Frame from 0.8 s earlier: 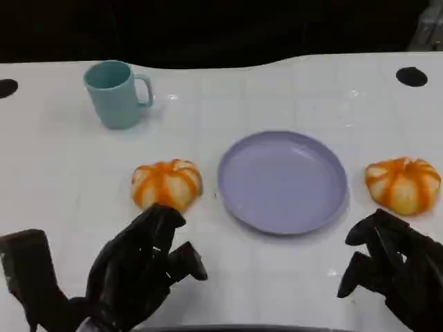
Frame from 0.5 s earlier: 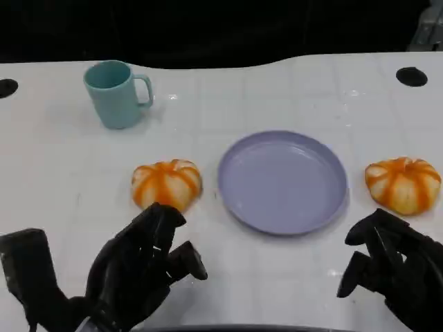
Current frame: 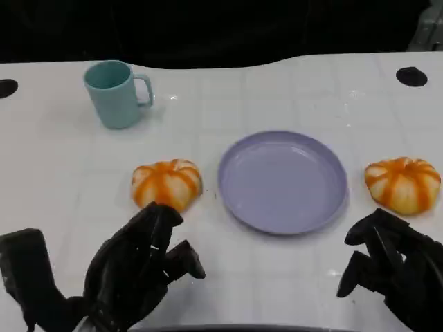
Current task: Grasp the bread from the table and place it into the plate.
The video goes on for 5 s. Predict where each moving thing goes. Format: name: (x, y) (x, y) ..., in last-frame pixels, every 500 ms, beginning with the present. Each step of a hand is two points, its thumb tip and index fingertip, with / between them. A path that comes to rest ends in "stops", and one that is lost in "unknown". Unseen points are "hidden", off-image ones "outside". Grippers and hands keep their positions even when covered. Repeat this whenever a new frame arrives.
orange striped bread bun: (167, 185) (167, 185) (167, 185) (167, 185) (167, 185) (168, 185) (172, 186) (170, 177) (187, 147) (229, 123) (271, 133)
hand on the left: (202, 275)/(181, 221) (194, 240)/(188, 190) (189, 235)/(192, 161) (172, 227)/(189, 150) (166, 219)/(187, 160) (163, 213)/(185, 162) (166, 209)/(186, 164) (166, 198)/(182, 158) (185, 170)/(198, 129) (224, 148)/(238, 107) (262, 156)/(281, 116)

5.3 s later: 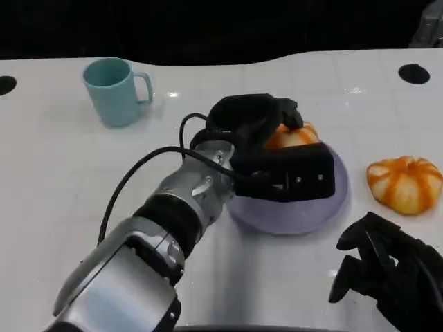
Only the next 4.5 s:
orange striped bread bun: (285, 147) (281, 173) (279, 184) (277, 191) (276, 197) stops
hand on the left: (276, 167)/(298, 126) (273, 188)/(295, 144) (276, 172)/(293, 129) (281, 147)/(292, 105) (275, 135)/(278, 93) (229, 176)/(214, 123) (208, 246)/(180, 194) (206, 273)/(179, 220) (206, 284)/(182, 231) (207, 285)/(183, 232)

